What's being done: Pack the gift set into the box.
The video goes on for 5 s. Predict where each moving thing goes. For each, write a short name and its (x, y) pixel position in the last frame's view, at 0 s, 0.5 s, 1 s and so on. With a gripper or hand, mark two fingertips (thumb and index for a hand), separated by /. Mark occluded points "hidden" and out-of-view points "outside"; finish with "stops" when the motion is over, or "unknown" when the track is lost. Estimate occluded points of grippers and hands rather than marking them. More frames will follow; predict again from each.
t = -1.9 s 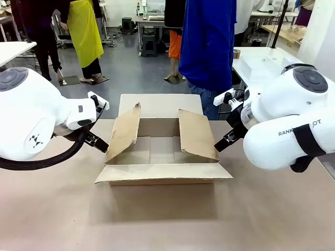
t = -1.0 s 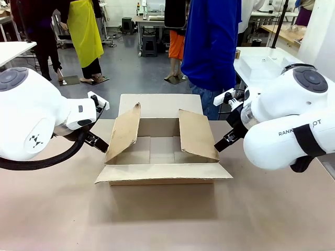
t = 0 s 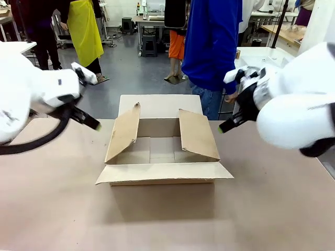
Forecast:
hand on the left: (234, 101)/(226, 101) (233, 101)/(226, 101) (231, 102)/(223, 102) (226, 102)/(216, 101) (225, 102)/(215, 101) (227, 102)/(219, 102) (229, 101)/(221, 102) (225, 100)/(218, 101) stops
hand on the right: outside outside (244, 56)/(246, 54) (272, 56)/(275, 54) (269, 56)/(272, 55) (256, 54)/(260, 54) (252, 54)/(257, 55) (275, 55)/(282, 55) (286, 52)/(293, 51) (267, 54)/(273, 53) outside
robot's left gripper: (99, 128)/(81, 116) (57, 107)/(50, 102) outside outside (26, 118)/(27, 115) (115, 141)/(105, 135) (122, 146)/(110, 140) (143, 144)/(125, 134) (158, 142)/(136, 132) (149, 139)/(124, 130) (149, 135)/(123, 130)
robot's right gripper: (239, 120)/(220, 129) (295, 116)/(282, 109) outside outside (316, 117)/(299, 107) (224, 108)/(209, 118) (213, 110)/(202, 121) stops

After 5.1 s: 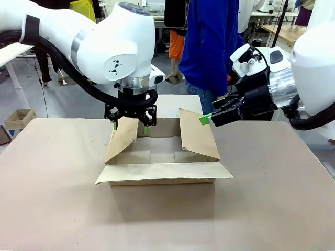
hand on the left: (226, 101)/(218, 102) (225, 101)/(218, 102) (225, 102)/(217, 103) (224, 102)/(217, 103) (226, 102)/(218, 103) (224, 101)/(216, 102) (214, 104)/(207, 104) outside outside (230, 102)/(223, 104) outside
hand on the right: outside outside outside (281, 44)/(291, 40) outside (271, 52)/(278, 51) outside outside outside outside (253, 42)/(258, 43)
robot's left gripper: (148, 134)/(121, 129) (141, 132)/(114, 128) (127, 124)/(98, 118) (104, 120)/(73, 118) (94, 129)/(67, 133) (95, 142)/(78, 150) (92, 139)/(73, 147) stops
robot's right gripper: (213, 107)/(201, 120) (213, 107)/(201, 120) (213, 107)/(201, 120) (214, 107)/(201, 120) (214, 107)/(201, 120) (214, 107)/(201, 120) (199, 115)/(184, 126) (207, 116)/(183, 126) (206, 108)/(182, 119) (199, 112)/(174, 124) (198, 124)/(176, 136)

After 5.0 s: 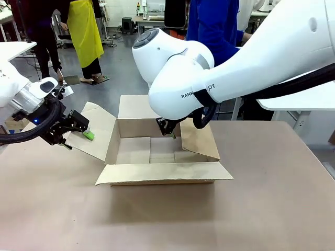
white plastic basket: hidden hidden hidden hidden (241, 56) (229, 61) (222, 65) (197, 81) (168, 99) (160, 134) (161, 145)
grey zippered pencil case: hidden hidden hidden hidden (248, 51) (236, 56) (229, 60) (204, 76) (174, 94) (166, 133) (167, 149)
white rectangular device: hidden hidden hidden hidden hidden hidden (208, 60) (184, 71) (154, 85) (143, 124) (144, 138)
hand on the left: outside outside outside (245, 43)/(248, 52) (224, 46)/(229, 56) (206, 47)/(210, 60) (199, 49)/(200, 62) (169, 63)/(167, 73) (135, 79)/(128, 85) (129, 114)/(115, 127) (135, 115)/(119, 129)
hand on the right: (253, 42)/(258, 43) outside outside (249, 35)/(256, 38) (247, 42)/(256, 44) (244, 45)/(253, 51) (244, 48)/(251, 56) (229, 66)/(234, 74) (209, 87)/(214, 96) (200, 120)/(207, 130) (198, 117)/(206, 130)
robot's right gripper: (198, 124)/(176, 136) (215, 116)/(192, 127) (243, 113)/(216, 120) (258, 126)/(232, 125) (255, 127)/(229, 127) stops

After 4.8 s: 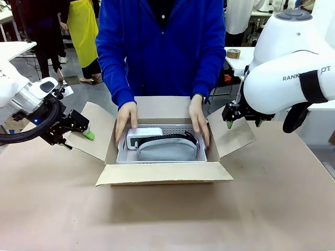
brown cardboard box: (162, 150) (162, 150) (162, 150) (162, 150) (162, 150) (162, 150) (162, 150) (162, 150) (164, 153) (167, 157) (164, 157)
hand on the left: (135, 127)/(117, 145) (136, 96)/(124, 104) outside outside outside (112, 108)/(110, 122) (126, 119)/(127, 139) (127, 138)/(120, 158) (130, 142)/(117, 159) (142, 121)/(125, 127) (145, 120)/(128, 128)
hand on the right: (197, 131)/(208, 147) (199, 96)/(204, 105) (201, 103)/(205, 111) (203, 111)/(206, 116) (216, 109)/(221, 115) (214, 112)/(219, 117) (196, 120)/(201, 123) (192, 120)/(198, 121) (189, 126)/(198, 126) (191, 140)/(204, 146) (188, 132)/(200, 142)
robot's left gripper: (93, 139)/(73, 147) (92, 137)/(73, 146) (23, 102)/(29, 128) outside/(0, 130) outside stops
robot's right gripper: (256, 126)/(230, 127) (255, 126)/(228, 126) (271, 110)/(257, 96) (313, 135)/(309, 109) (308, 127)/(303, 102) (310, 128)/(306, 103) stops

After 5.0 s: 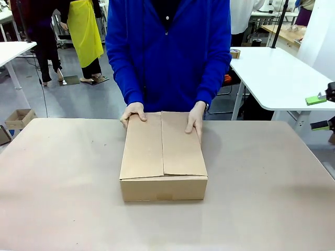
hand on the right: (188, 132)/(200, 142) (185, 120)/(197, 131) (185, 120)/(197, 131) (185, 120)/(197, 131) (185, 120)/(197, 130) (185, 120)/(198, 130) (185, 120)/(198, 130) (185, 120)/(198, 130) (185, 120)/(198, 130) (185, 120)/(198, 130) (188, 120)/(199, 128)
robot's left gripper: outside outside/(19, 134) (98, 142)/(108, 138) (101, 146)/(109, 136) (124, 133)/(128, 119) (144, 154)/(150, 135) stops
robot's right gripper: (311, 128)/(306, 103) (287, 127)/(281, 107) (203, 116)/(200, 116) (201, 117)/(200, 118) (189, 119)/(194, 133) (189, 119)/(194, 133) (188, 120)/(194, 136) (186, 125)/(189, 141) (180, 135)/(183, 151) stops

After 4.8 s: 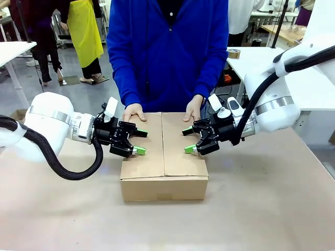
brown tape roll: (233, 54) (233, 54) (233, 54) (233, 54) (236, 54) (223, 58) (186, 68) (160, 78) (161, 83) (163, 90) (165, 95)
hand on the left: (145, 120)/(127, 132) outside outside outside (204, 99)/(198, 104) (210, 71)/(207, 78) (181, 57)/(182, 64) (142, 60)/(141, 64) (147, 91)/(143, 97) (159, 148)/(154, 155) (173, 192)/(165, 199)
hand on the right: (185, 120)/(198, 130) (193, 119)/(201, 126) (200, 117)/(205, 121) (218, 80)/(223, 79) (233, 52)/(238, 51) (223, 50)/(228, 58) (191, 57)/(194, 71) (159, 63)/(162, 75) (163, 71)/(161, 81) (164, 82)/(160, 87) (165, 91)/(158, 92)

